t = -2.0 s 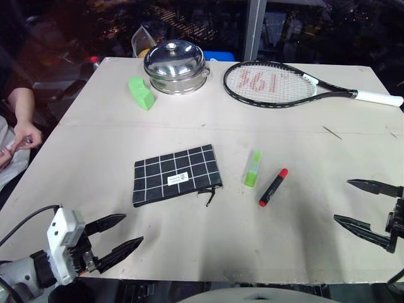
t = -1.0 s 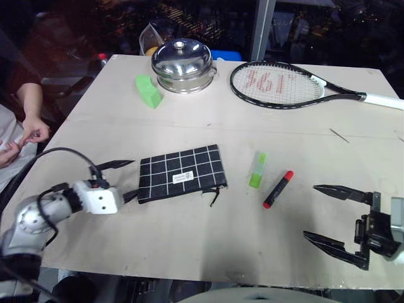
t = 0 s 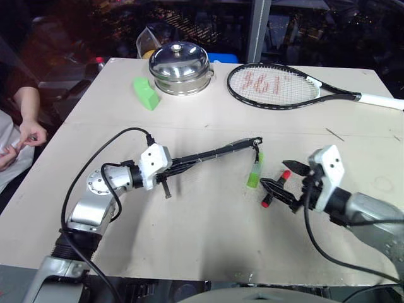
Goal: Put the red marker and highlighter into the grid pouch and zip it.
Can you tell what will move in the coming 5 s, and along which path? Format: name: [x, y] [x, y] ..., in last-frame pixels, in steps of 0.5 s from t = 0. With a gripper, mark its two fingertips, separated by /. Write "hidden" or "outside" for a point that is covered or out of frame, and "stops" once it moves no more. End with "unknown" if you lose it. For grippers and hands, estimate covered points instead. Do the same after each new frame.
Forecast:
black grid pouch: [211, 155] [218, 157] [224, 158] [229, 161] [229, 162] [237, 170] [251, 167] [262, 159] [261, 148] [242, 135] [238, 141]
left gripper: [193, 160]/[195, 163] [200, 162]/[202, 166] [205, 163]/[207, 168] [210, 166]/[211, 170] [210, 169]/[211, 174] [218, 177]/[219, 181] [232, 173]/[233, 177] [241, 162]/[242, 166] [241, 153]/[242, 157] [218, 147]/[219, 151] [214, 149]/[216, 153]
right gripper: [282, 162]/[259, 180] [262, 157]/[254, 164] [253, 156]/[251, 159] [250, 161]/[248, 164] [245, 161]/[244, 164] [254, 178]/[253, 181] [250, 178]/[248, 181] [232, 177]/[230, 180] [222, 170]/[220, 175] [255, 149]/[249, 157] [252, 131]/[249, 138]

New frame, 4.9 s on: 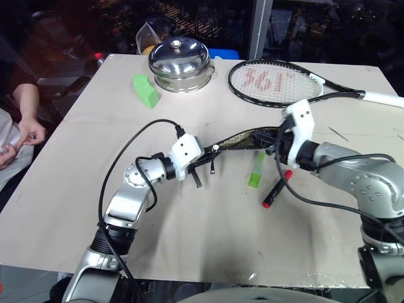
black grid pouch: [240, 141] [231, 138] [211, 136] [209, 135] [210, 137] [215, 141] [224, 147] [227, 149] [228, 150] [229, 151] [231, 148]
green highlighter: [257, 169] [256, 169] [255, 169] [253, 168] [250, 163] [245, 152] hidden [234, 146] [234, 147] [234, 148] hidden
red and black marker: [278, 189] [277, 188] [275, 188] [274, 188] [274, 187] [275, 187] [276, 188] [276, 188] [275, 189] [272, 181] [259, 166]
left gripper: [217, 150]/[218, 154] [206, 145]/[208, 149] [194, 141]/[196, 145] [192, 141]/[194, 145] [193, 143]/[195, 147] [198, 146]/[200, 150] [214, 148]/[215, 151] [213, 149]/[215, 152] [209, 152]/[211, 156] stops
right gripper: [254, 133]/[252, 136] [246, 127]/[238, 143] [250, 115]/[234, 143] [256, 155]/[241, 164] [253, 162]/[245, 166] [249, 151]/[245, 155] [230, 140]/[224, 157] [247, 149]/[244, 167] [268, 176]/[266, 185] [273, 182]/[272, 190] [261, 175]/[258, 188]

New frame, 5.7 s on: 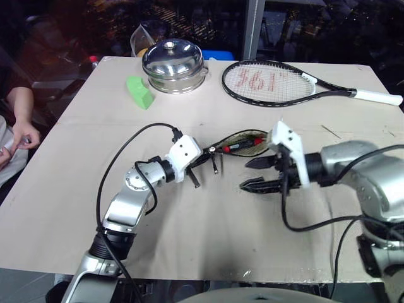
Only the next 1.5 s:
right gripper: [245, 165]/[239, 186] [245, 160]/[239, 174] [250, 148]/[248, 155] [274, 140]/[273, 143]

